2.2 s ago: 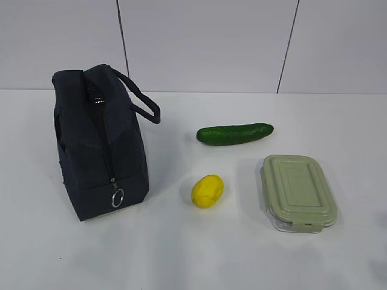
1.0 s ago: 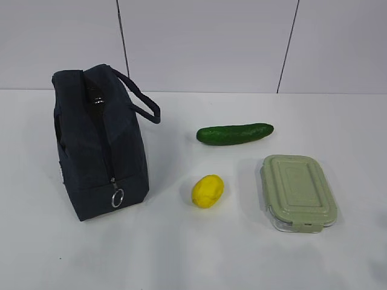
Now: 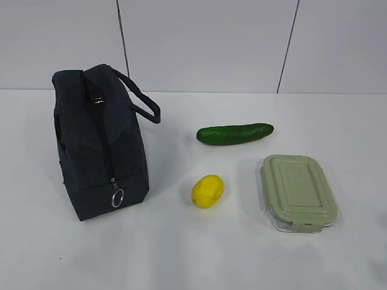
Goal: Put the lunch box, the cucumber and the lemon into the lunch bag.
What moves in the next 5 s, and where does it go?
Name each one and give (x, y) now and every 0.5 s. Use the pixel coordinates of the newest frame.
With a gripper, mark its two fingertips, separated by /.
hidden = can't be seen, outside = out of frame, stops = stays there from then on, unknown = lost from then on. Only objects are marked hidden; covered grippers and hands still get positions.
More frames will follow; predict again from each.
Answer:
robot's right gripper: outside outside outside outside outside outside outside outside (365, 154)/outside (340, 163)/(357, 172) (343, 161)/(359, 173)

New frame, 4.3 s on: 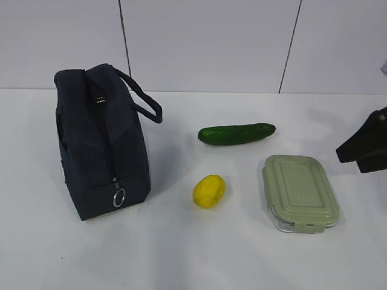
robot's right gripper: (340, 157)/(359, 165) (346, 156)/(363, 169) (336, 170)/(351, 182) (323, 166)/(334, 179) (321, 178)/(333, 191) (311, 181)/(323, 194) (310, 181)/(322, 194) (309, 185)/(321, 199) (307, 184)/(320, 200) (303, 188)/(315, 205) (302, 186)/(313, 204)

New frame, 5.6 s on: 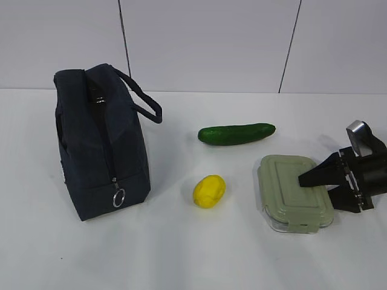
robot's right gripper: (302, 186)/(313, 204) (302, 185)/(312, 201) (302, 184)/(310, 198) (302, 184)/(310, 198) (302, 183)/(310, 197) (302, 183)/(310, 197) (302, 184)/(310, 197) (303, 183)/(311, 197) (309, 181)/(319, 194) stops

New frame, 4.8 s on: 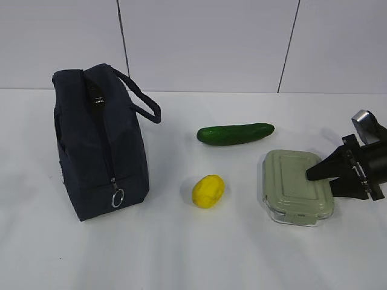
green-lidded lunch box: (298, 188) (298, 187) (298, 187) (298, 186) (298, 185) (297, 185) (297, 185) (297, 184) (297, 184) (298, 180) (292, 166)
robot's left gripper: outside outside (18, 79)/(37, 58) (42, 95)/(57, 73) (52, 85)/(70, 67) (58, 105)/(77, 88) (68, 109)/(85, 95) (70, 110)/(84, 99) (74, 111)/(76, 109) (73, 116)/(74, 115) (71, 121)/(72, 120)
robot's right gripper: (309, 180)/(319, 193) (309, 179)/(319, 193) (309, 179)/(319, 193) (309, 178)/(319, 192) (309, 178)/(319, 192) (309, 178)/(319, 192) (308, 177)/(318, 191) (309, 177)/(318, 191) (308, 177)/(318, 190) (310, 173)/(320, 186) (310, 156)/(320, 169)

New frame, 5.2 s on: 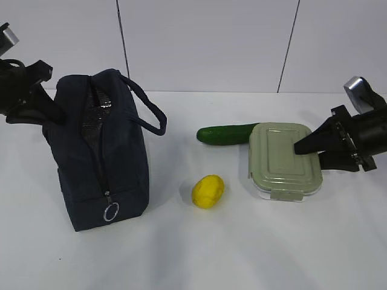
navy lunch bag: (100, 149) (101, 152) (109, 158) (110, 159) (111, 160) (113, 160) (116, 163) (119, 163) (117, 159) (109, 150) (107, 143)
green-lidded lunch box: (285, 161) (265, 130) (235, 83) (194, 75) (151, 70) (134, 70) (125, 78) (129, 81) (141, 100) (152, 111) (153, 115)
robot's left gripper: (71, 122)/(72, 122) (71, 125)/(72, 125) (84, 131)/(85, 130) (85, 130)/(85, 130) (85, 130)/(86, 130) (89, 127)/(90, 127) (92, 124)/(93, 124) (102, 127)/(102, 127) (103, 118)/(103, 118) (115, 100)/(116, 99) (130, 94)/(131, 93)
robot's right gripper: (297, 152)/(308, 165) (277, 123)/(288, 137) (248, 73)/(258, 91) (204, 57)/(215, 76) (164, 68)/(178, 87) (150, 58)/(163, 76) (142, 69)/(155, 87) (141, 63)/(154, 81) (152, 88)/(166, 101) (160, 101)/(175, 111) (159, 107)/(174, 117)

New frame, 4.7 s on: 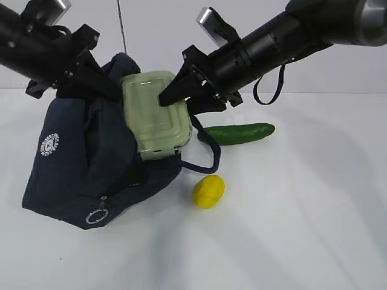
navy lunch bag: (106, 147) (108, 141) (110, 135) (112, 130) (113, 132) (129, 141) (157, 154) (133, 154) (118, 154) (106, 156) (95, 161)
green-lidded lunch box: (157, 115) (151, 114) (146, 114) (141, 114) (141, 115) (150, 137) (162, 170) (133, 169) (114, 170) (100, 174) (91, 180)
yellow lemon: (208, 192) (208, 192) (208, 192) (208, 192) (208, 192) (209, 192) (217, 189) (221, 186) stops
robot's left gripper: (124, 100)/(125, 99) (133, 92)/(133, 92) (146, 93)/(146, 93) (150, 87)/(150, 86) (150, 88)/(151, 87) (150, 88)/(151, 88) (143, 99)/(144, 99) (110, 100)/(110, 100) (83, 105)/(83, 105) (79, 107)/(80, 107) (75, 121)/(76, 121)
robot's right gripper: (161, 104)/(176, 113) (156, 108)/(171, 119) (146, 109)/(162, 120) (140, 99)/(154, 110) (139, 100)/(153, 110) (138, 101)/(153, 111) (141, 108)/(156, 117) (154, 102)/(170, 107) (179, 102)/(197, 103) (222, 117)/(242, 114) (234, 172)/(253, 168)

